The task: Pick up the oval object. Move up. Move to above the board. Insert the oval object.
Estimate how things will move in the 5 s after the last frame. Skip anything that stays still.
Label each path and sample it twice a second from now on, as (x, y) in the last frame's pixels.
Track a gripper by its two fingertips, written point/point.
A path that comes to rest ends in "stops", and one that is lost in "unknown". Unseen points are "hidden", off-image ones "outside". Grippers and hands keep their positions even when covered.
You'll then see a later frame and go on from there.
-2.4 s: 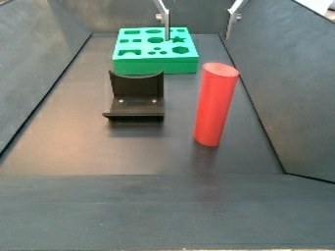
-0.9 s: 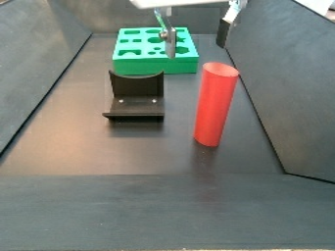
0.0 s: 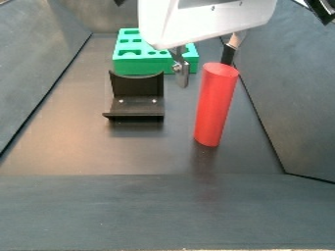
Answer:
red oval peg: (215, 104) (215, 104) (215, 104) (216, 103) (227, 92) (254, 67) (272, 42) (268, 21) (230, 8) (208, 2) hidden
gripper: (185, 85)/(222, 71) (192, 96)/(227, 80) (203, 98)/(219, 90) (205, 96)/(220, 89) (205, 88)/(220, 81) (223, 61)/(240, 55) (272, 14)/(290, 9) outside outside outside outside

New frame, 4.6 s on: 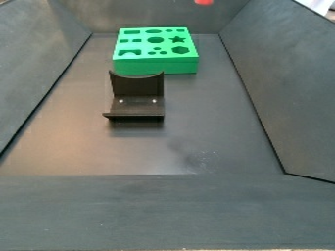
red oval peg: (204, 1) hidden hidden hidden hidden hidden hidden hidden hidden (171, 1) (170, 1)

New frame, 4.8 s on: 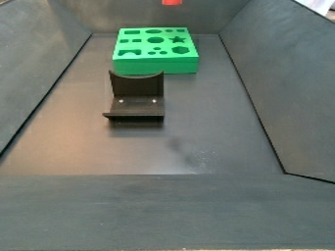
red oval peg: (172, 1) (168, 1) (165, 1) (162, 3) (158, 4) (154, 6) (153, 8) (152, 11) (153, 12) (154, 14) (155, 15)
gripper: outside outside outside outside outside outside outside outside outside outside/(157, 4) (160, 2)/(161, 6)

